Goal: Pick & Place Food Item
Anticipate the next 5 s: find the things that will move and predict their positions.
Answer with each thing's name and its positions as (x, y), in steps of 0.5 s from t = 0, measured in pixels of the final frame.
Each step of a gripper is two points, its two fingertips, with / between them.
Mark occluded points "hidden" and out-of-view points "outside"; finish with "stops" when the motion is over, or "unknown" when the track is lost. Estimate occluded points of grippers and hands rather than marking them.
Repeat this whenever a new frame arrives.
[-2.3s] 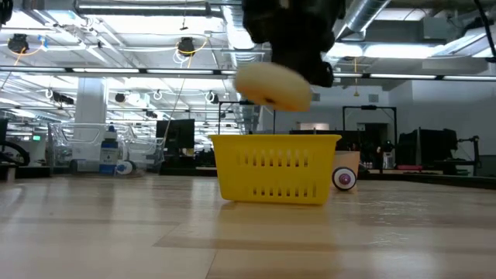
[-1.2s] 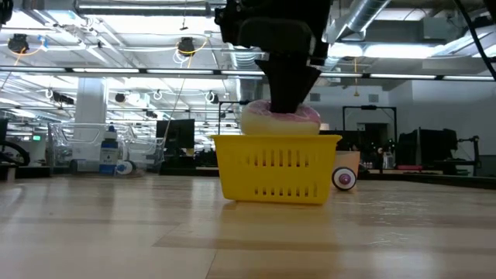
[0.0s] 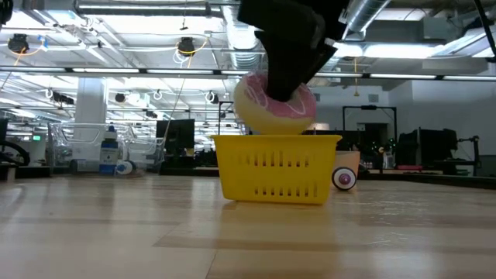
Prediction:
pink frosted toy donut: (274, 104) (275, 123) (275, 143) (275, 150) stops
dark bottle with purple tip: (343, 178) (343, 178) (343, 178) (343, 178) (343, 178) (344, 178) (347, 178) (343, 169) (288, 122) (233, 75) (199, 28)
robot's left gripper: outside outside outside outside outside outside outside outside outside outside (174, 6)/(181, 7)
robot's right gripper: (273, 108)/(285, 101) (285, 127)/(298, 116) (276, 89)/(291, 84) (316, 94)/(330, 85) (333, 115)/(348, 124) (336, 141)/(358, 149) (336, 179)/(360, 181) (341, 190)/(358, 189) (295, 134)/(306, 139) (224, 69)/(230, 82) (186, 10)/(188, 26)

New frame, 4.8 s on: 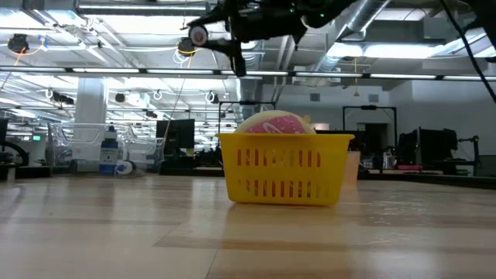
dark bottle with purple tip: (201, 37) (197, 17) (193, 8) (186, 9) (180, 11) (162, 34) (141, 64) (120, 93) (106, 124) (93, 154) (88, 167)
robot's left gripper: outside (172, 8)/outside (188, 18)/(201, 3) (196, 19)/(203, 10) (182, 24)/(187, 19) (151, 33)/(157, 32) (133, 81)/(139, 82) (108, 101)/(113, 103) (95, 104)/(101, 108) (109, 90)/(118, 92) outside
robot's right gripper: (191, 28)/(194, 43) (188, 4)/(189, 20) outside/(187, 8) outside/(186, 7) outside outside outside/(235, 4) outside/(236, 5) outside/(236, 5) outside/(236, 5) (253, 16)/(259, 29)

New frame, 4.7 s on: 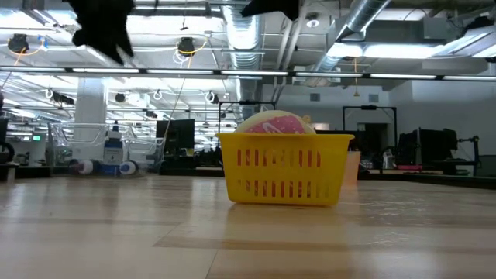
robot's left gripper: (124, 67)/(132, 61) outside outside (114, 33)/(93, 18) (124, 44)/(109, 30) (127, 35)/(115, 22) (130, 37)/(120, 26) (131, 50)/(122, 41) (132, 77)/(122, 72) (132, 92)/(122, 85) (132, 92)/(122, 85)
robot's right gripper: outside/(241, 12) outside/(276, 9) outside outside/(341, 4) (363, 52)/(347, 68) (387, 78)/(370, 90) (397, 65)/(384, 76) (400, 67)/(388, 82) (395, 65)/(387, 85) stops

